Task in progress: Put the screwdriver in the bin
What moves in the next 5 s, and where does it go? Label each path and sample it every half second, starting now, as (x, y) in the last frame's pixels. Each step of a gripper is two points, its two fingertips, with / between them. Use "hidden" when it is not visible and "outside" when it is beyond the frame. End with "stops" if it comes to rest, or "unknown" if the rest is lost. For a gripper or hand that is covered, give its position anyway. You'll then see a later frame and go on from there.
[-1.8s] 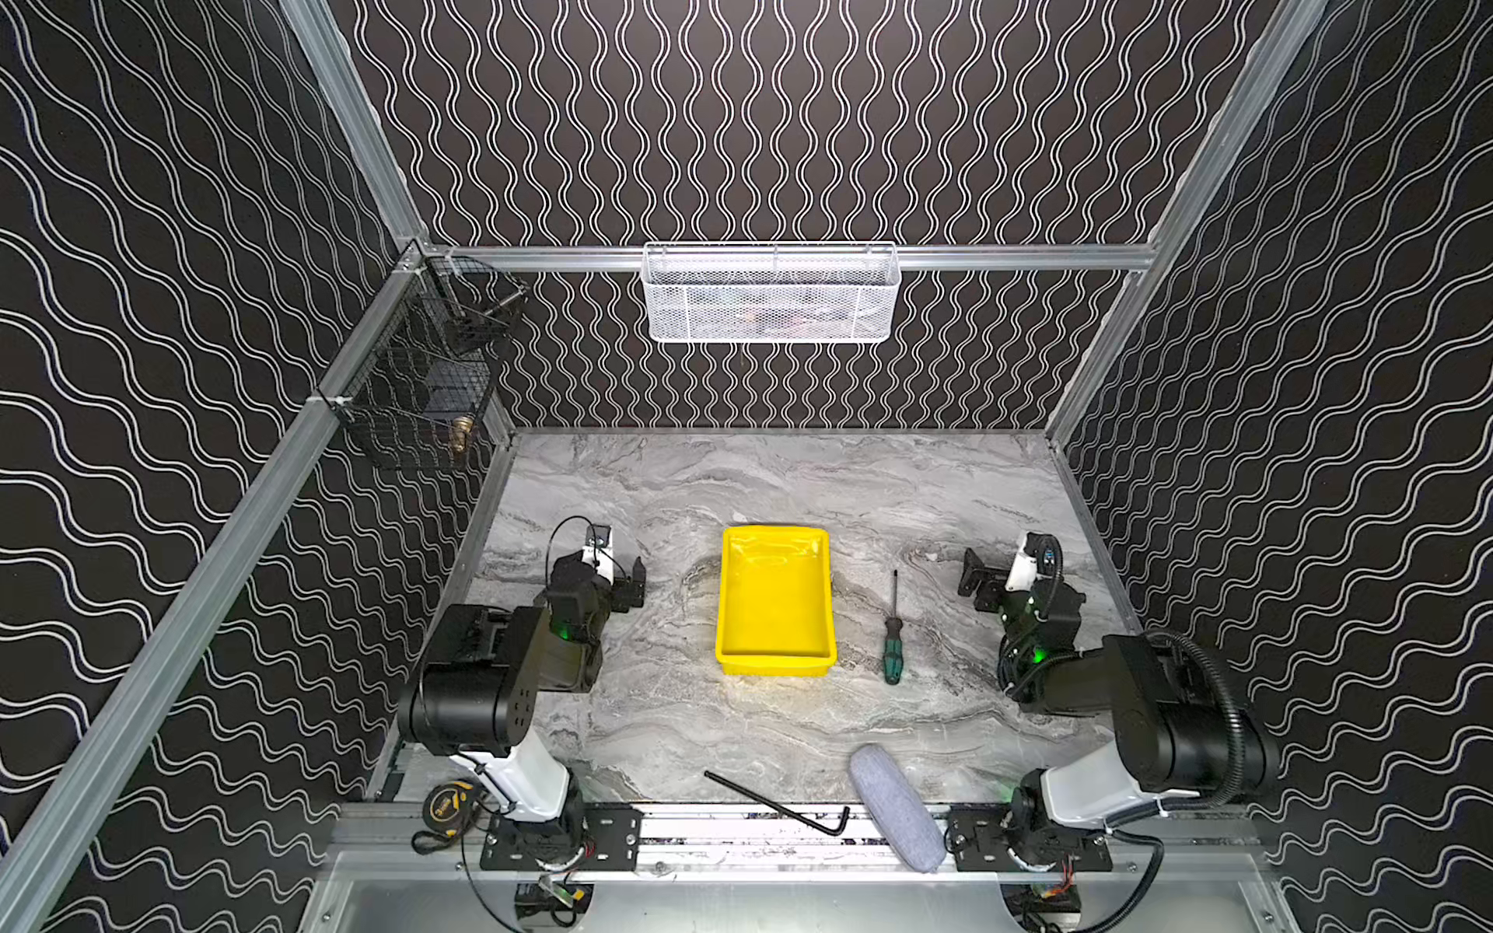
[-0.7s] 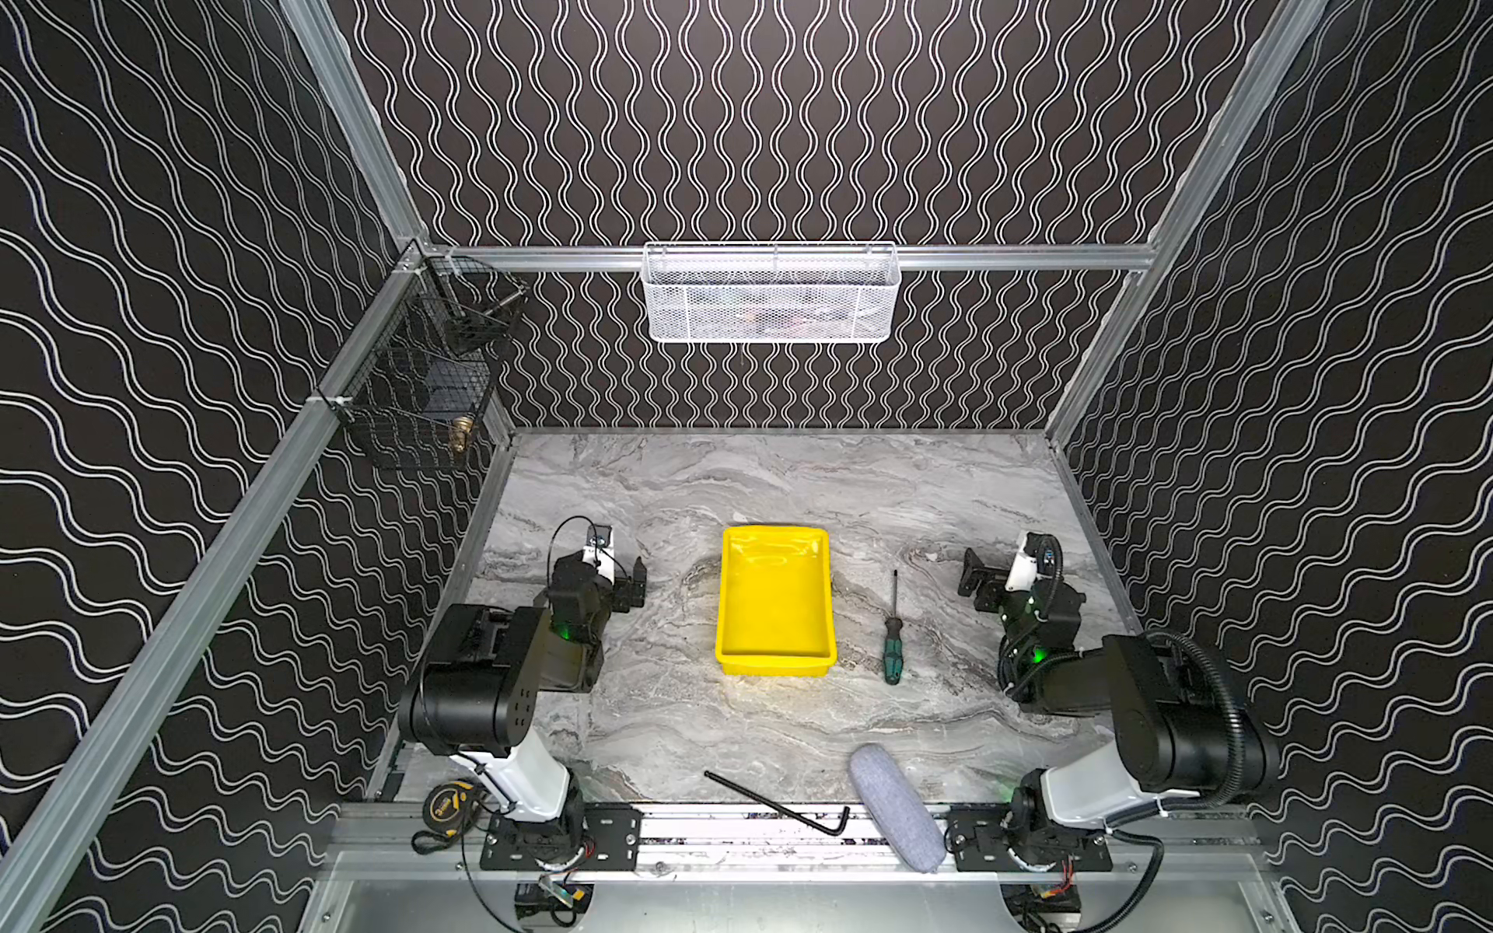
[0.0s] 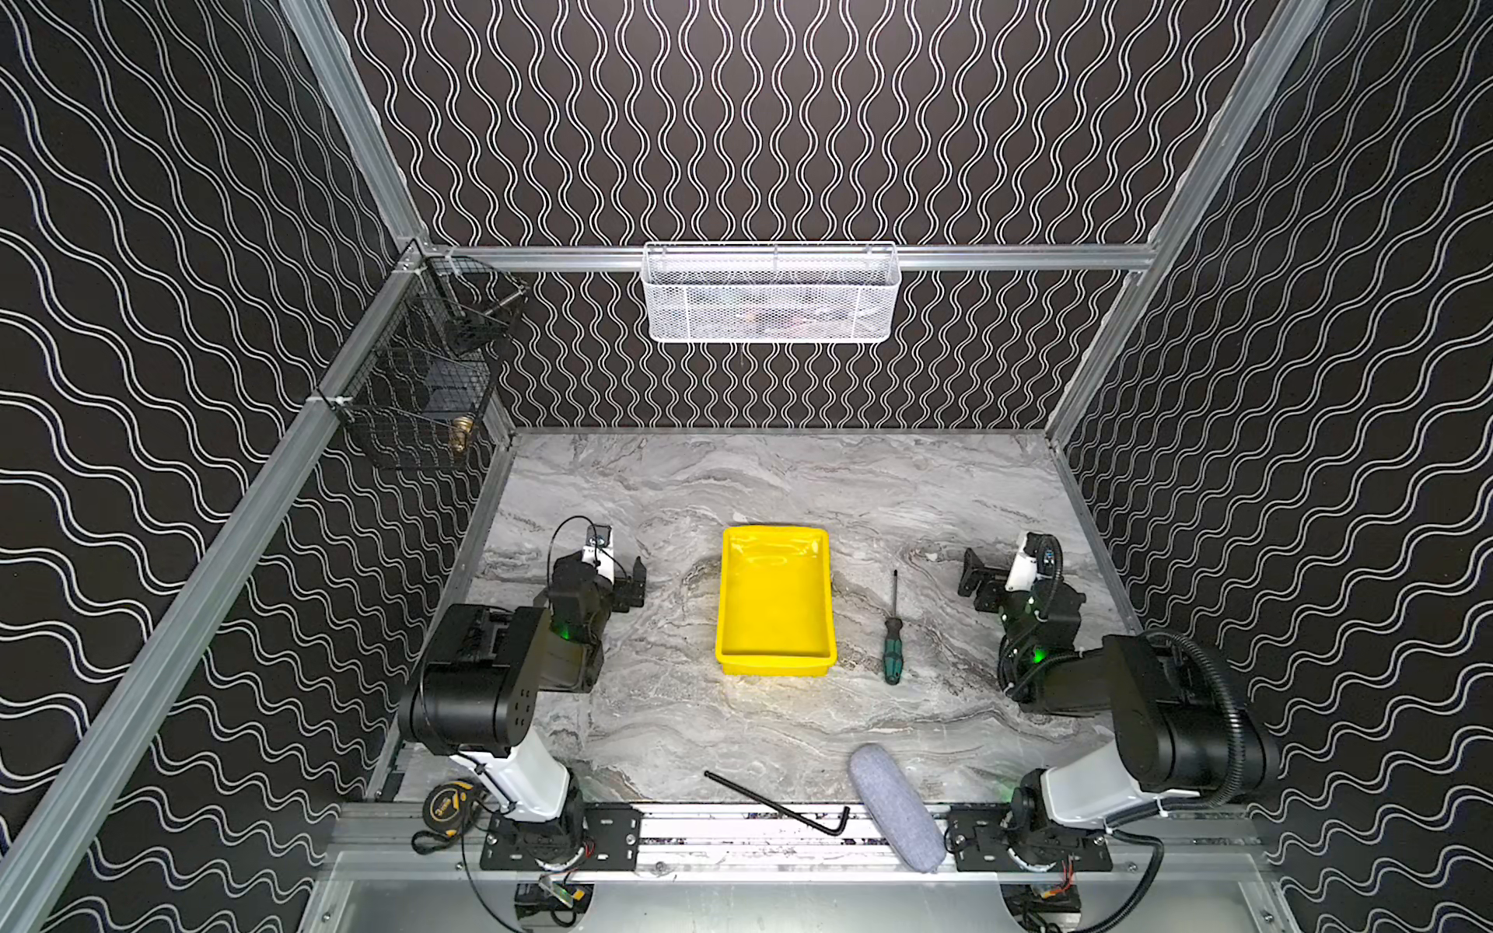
green-handled screwdriver: (893, 634) (893, 634) (893, 634) (893, 634) (893, 634) (893, 634) (893, 634) (893, 635) (892, 636) (893, 628) (885, 591)
left gripper: (639, 560)/(639, 602) (625, 522)/(632, 564) (634, 514)/(641, 555) (643, 506)/(650, 546) (652, 499)/(659, 539) (659, 500)/(665, 539) stops
right gripper: (968, 550)/(961, 592) (989, 527)/(977, 569) (961, 540)/(950, 579) (933, 554)/(922, 589) (909, 571)/(899, 601) (907, 606)/(889, 622) (905, 641)/(879, 642) (903, 647)/(878, 645) (900, 645)/(879, 644) (900, 635)/(881, 636) (895, 599)/(874, 603)

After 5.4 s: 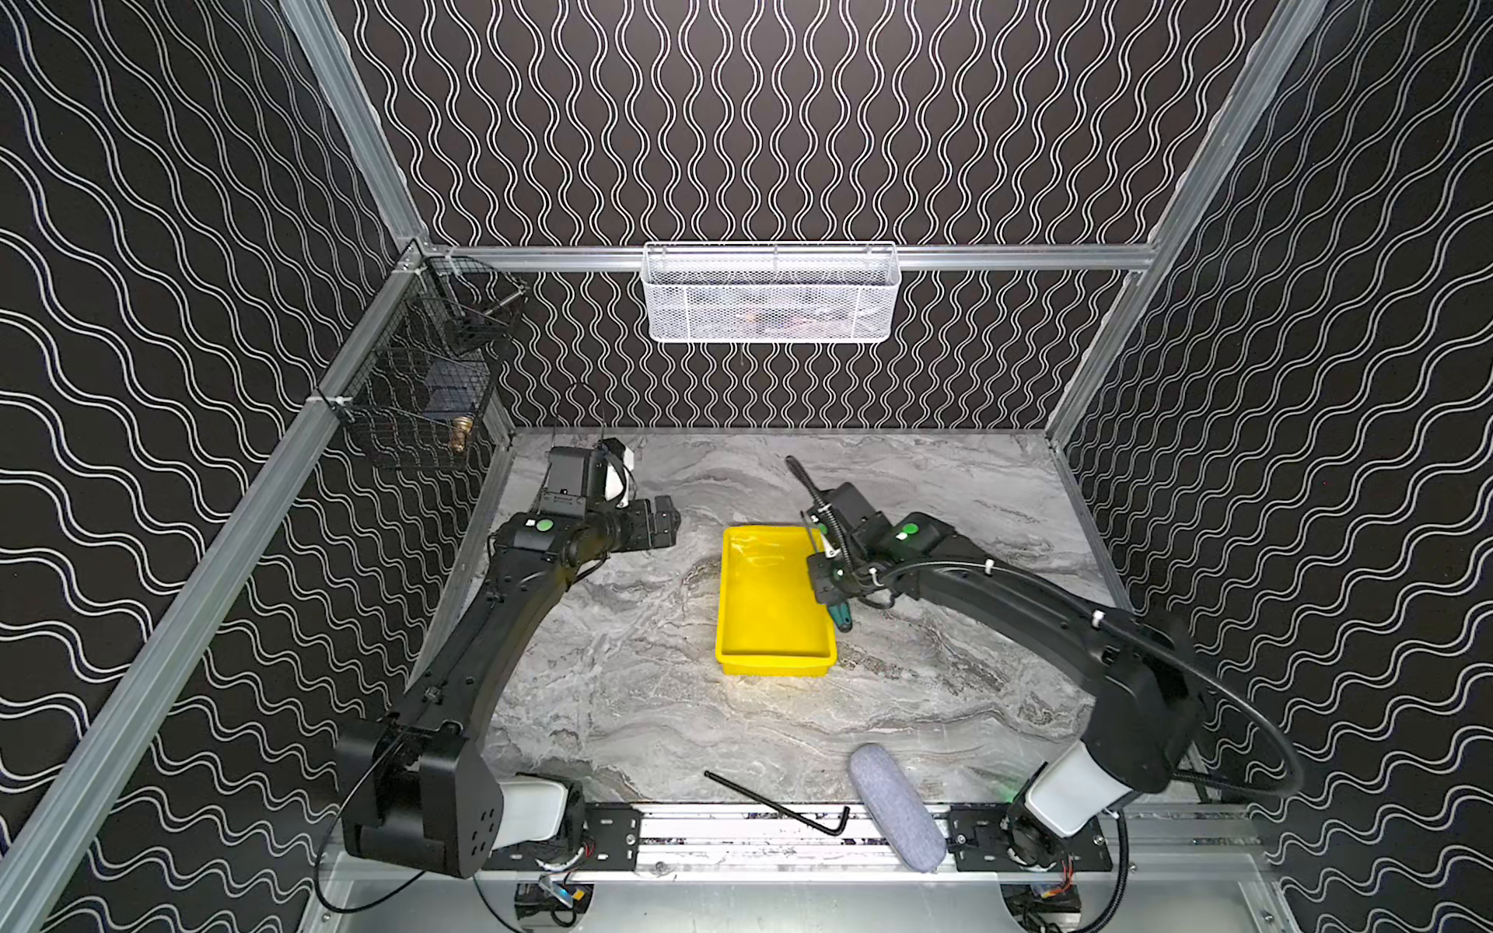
green-handled screwdriver: (831, 585) (792, 602) (776, 612) stops
left gripper: (672, 501)/(674, 539) (671, 499)/(673, 536) (669, 497)/(672, 534) (669, 497)/(672, 534) (669, 497)/(672, 534) (667, 499)/(672, 536) (659, 506)/(665, 544) (651, 513)/(658, 553) (639, 518)/(649, 560) (635, 542)/(641, 587) (638, 560)/(641, 606)
right gripper: (842, 588)/(821, 597) (804, 607)/(784, 616) (788, 617)/(769, 627) (790, 620)/(768, 630) (793, 607)/(766, 618) (800, 518)/(802, 551) (862, 511)/(867, 548) (928, 511)/(933, 550) (949, 513)/(945, 555) (950, 527)/(942, 571) (955, 536)/(946, 580)

